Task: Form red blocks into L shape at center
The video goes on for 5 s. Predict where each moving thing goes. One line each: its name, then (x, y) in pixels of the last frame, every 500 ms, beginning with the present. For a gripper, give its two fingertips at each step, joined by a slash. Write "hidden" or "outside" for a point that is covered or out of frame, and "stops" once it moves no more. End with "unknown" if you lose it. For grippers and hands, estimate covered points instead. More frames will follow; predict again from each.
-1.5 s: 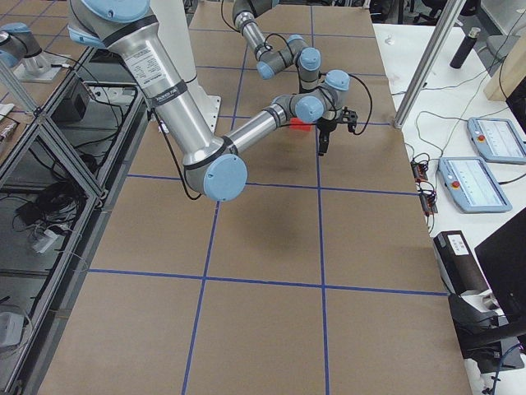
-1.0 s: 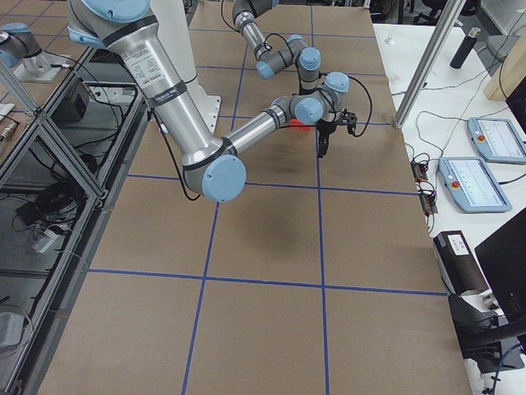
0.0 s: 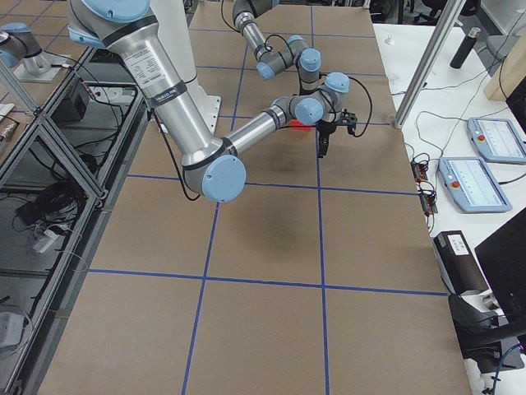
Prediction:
robot's left gripper: (301, 113)/(311, 114) (301, 113)/(311, 114) (301, 113)/(311, 114) (301, 113)/(311, 114) (301, 113)/(312, 114) (297, 111)/(315, 113) (300, 104)/(318, 106) (303, 76)/(319, 82) (320, 41)/(331, 51) (326, 15)/(331, 25) outside/(317, 2)
robot's right gripper: (320, 141)/(320, 157) (320, 142)/(320, 158) (320, 142)/(319, 158) (320, 143)/(319, 158) (320, 143)/(320, 159) (320, 142)/(320, 158) (322, 141)/(322, 157) (330, 140)/(330, 157) (342, 157)/(345, 175) (344, 185)/(350, 207) (331, 218)/(334, 244)

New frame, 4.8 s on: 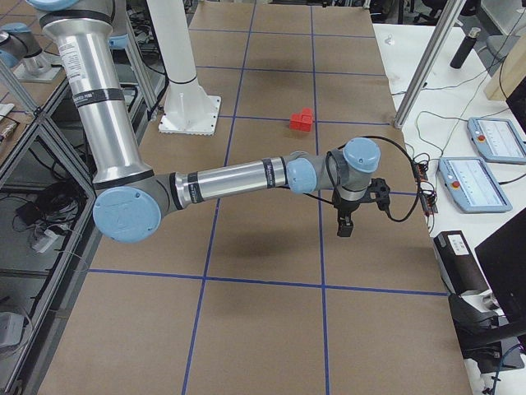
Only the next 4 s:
robot's left gripper: outside/(323, 9) outside/(310, 0) outside/(306, 3) outside/(305, 2) outside/(304, 2) outside stops
robot's right gripper: (337, 208)/(340, 233) (326, 231)/(328, 258) (313, 247)/(316, 277) (304, 245)/(305, 275) (293, 235)/(292, 264) (294, 246)/(294, 275) stops

